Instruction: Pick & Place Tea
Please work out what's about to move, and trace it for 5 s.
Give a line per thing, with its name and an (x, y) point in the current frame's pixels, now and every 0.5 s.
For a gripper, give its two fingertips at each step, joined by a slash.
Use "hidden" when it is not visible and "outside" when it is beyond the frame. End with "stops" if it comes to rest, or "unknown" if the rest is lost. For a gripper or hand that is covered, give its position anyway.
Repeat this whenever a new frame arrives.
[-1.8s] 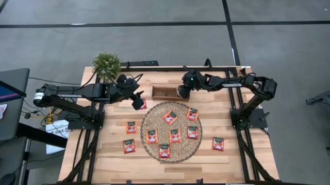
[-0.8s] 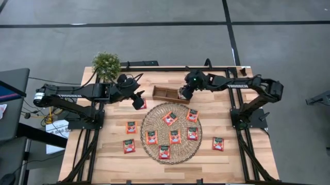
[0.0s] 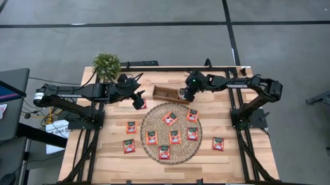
robot's right gripper: (186, 88)/(187, 87) (185, 94)/(186, 92) (186, 88)/(187, 86) (187, 93)/(188, 91) (185, 97)/(186, 93) (185, 100)/(186, 96) (184, 98)/(184, 95) (185, 98)/(185, 96) (185, 97)/(185, 96) (185, 96)/(185, 96) (185, 99)/(186, 96)

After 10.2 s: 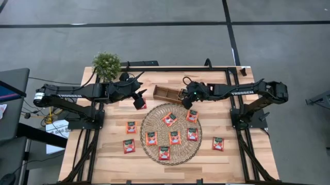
robot's right gripper: (186, 95)/(186, 95) (186, 95)/(186, 95) (188, 96)/(188, 96) (187, 95)/(187, 95) (189, 97)/(189, 97) (190, 97)/(190, 97) (189, 99)/(190, 98) (189, 104)/(192, 102) (186, 108)/(186, 108) (184, 109)/(184, 109) (186, 105)/(186, 105)

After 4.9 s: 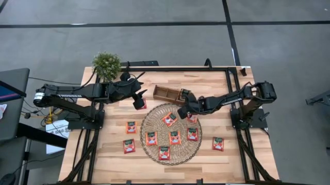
red tea packet: (218, 144) (218, 144) (218, 144) (218, 144) (218, 144) (218, 144) (218, 144) hidden hidden (215, 140) (206, 129)
robot's right gripper: (186, 105)/(186, 105) (186, 102)/(186, 102) (188, 98)/(188, 98) (188, 105)/(188, 105) (210, 105)/(210, 105) (219, 126)/(221, 122) (220, 137)/(223, 130) (218, 141)/(220, 134) (218, 143)/(219, 137) (217, 140)/(217, 140) (212, 130)/(212, 130)

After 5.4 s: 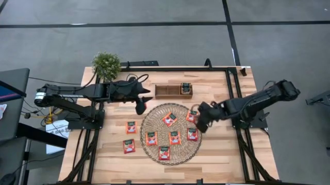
red tea packet: (198, 120) (178, 108) (167, 102) (164, 101) (164, 101) (165, 99) (168, 97) (173, 96) stops
robot's left gripper: (151, 91)/(153, 97) (162, 93)/(164, 98) (162, 95)/(164, 100) (162, 93)/(164, 97) (164, 95)/(166, 98) (165, 95)/(165, 95) (166, 90)/(166, 90) (174, 93)/(174, 93) (175, 93)/(175, 93) (170, 89)/(170, 89) (175, 93)/(175, 94)
robot's right gripper: (199, 118)/(199, 118) (177, 100)/(177, 100) (165, 97)/(165, 97) (165, 97)/(165, 97) (165, 96)/(165, 96) (166, 97)/(166, 97) (176, 92)/(177, 89) (182, 92)/(183, 89) (176, 97)/(176, 96) (175, 100)/(175, 100) (175, 95)/(175, 95)

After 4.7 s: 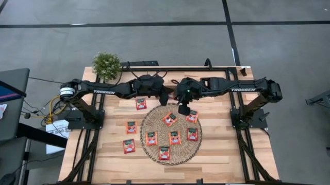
red tea packet: (172, 95) (173, 97) (173, 100) (174, 102) (173, 102) (173, 102) (174, 103) (174, 103) stops
robot's left gripper: (173, 90)/(173, 90) (175, 95)/(175, 95) (176, 98)/(176, 98) (175, 99)/(175, 99) (174, 99)/(174, 99) (176, 98)/(176, 98) (176, 100)/(176, 100) stops
robot's right gripper: (175, 99)/(175, 99) (176, 93)/(176, 93) (180, 90)/(180, 90) (180, 100)/(180, 97) (179, 102)/(180, 95) (178, 103)/(178, 96) (178, 103)/(178, 99) (178, 101)/(178, 100) (178, 100)/(178, 98) (179, 103)/(178, 97) (177, 103)/(177, 99)

